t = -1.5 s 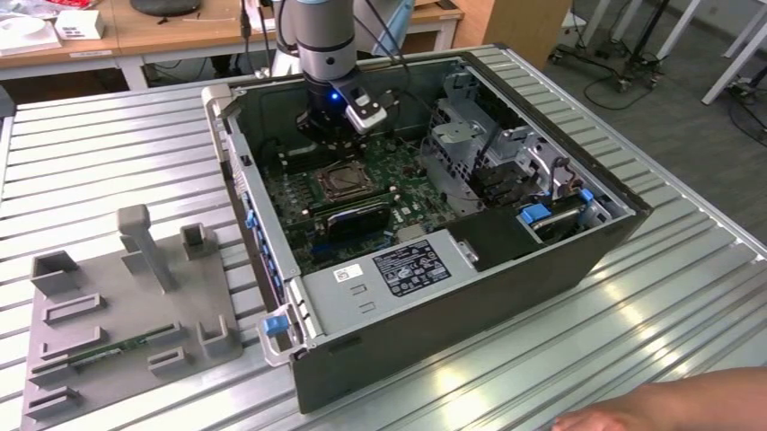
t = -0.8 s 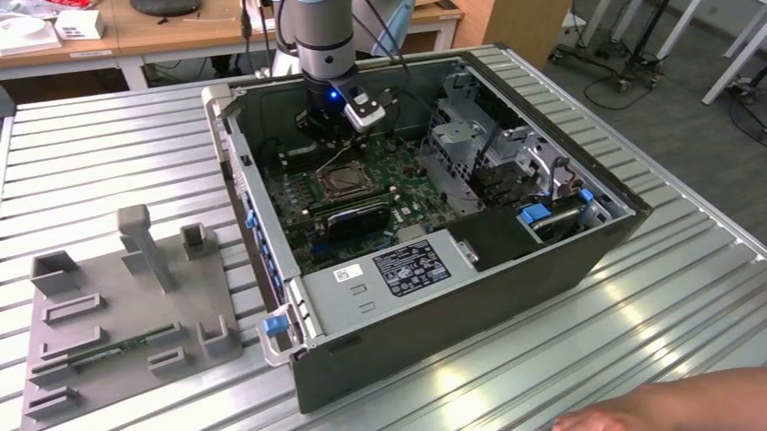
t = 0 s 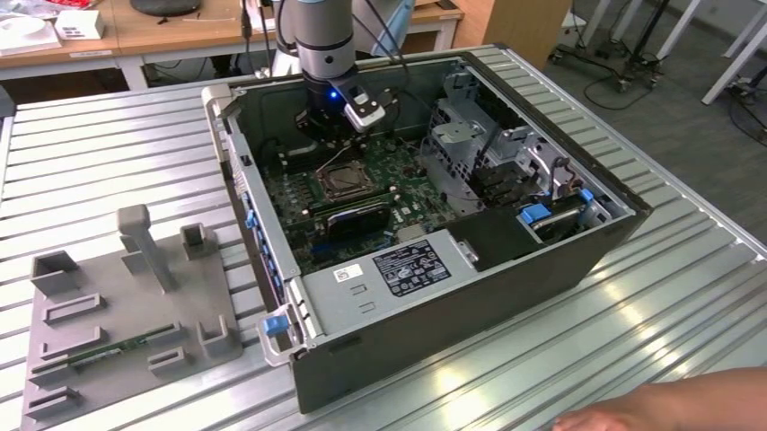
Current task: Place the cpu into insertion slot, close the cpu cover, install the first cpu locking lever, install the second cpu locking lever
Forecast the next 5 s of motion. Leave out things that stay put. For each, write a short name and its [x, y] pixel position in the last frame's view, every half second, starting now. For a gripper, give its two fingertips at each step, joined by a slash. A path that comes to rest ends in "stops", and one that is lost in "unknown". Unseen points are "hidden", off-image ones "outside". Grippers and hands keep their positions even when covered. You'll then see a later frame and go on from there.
gripper: [342, 155]/[342, 155] [342, 153]/[342, 153] [342, 148]/[342, 148] [342, 143]/[342, 143] [342, 138]/[342, 138] [343, 133]/[342, 133] stops

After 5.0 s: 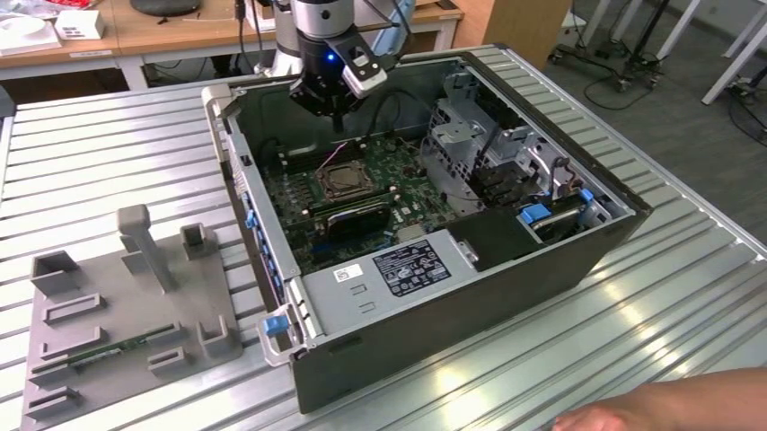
gripper: [340, 132]/[340, 132] [339, 136]/[339, 136] [337, 141]/[337, 141] [334, 146]/[334, 146] [333, 150]/[333, 150] stops

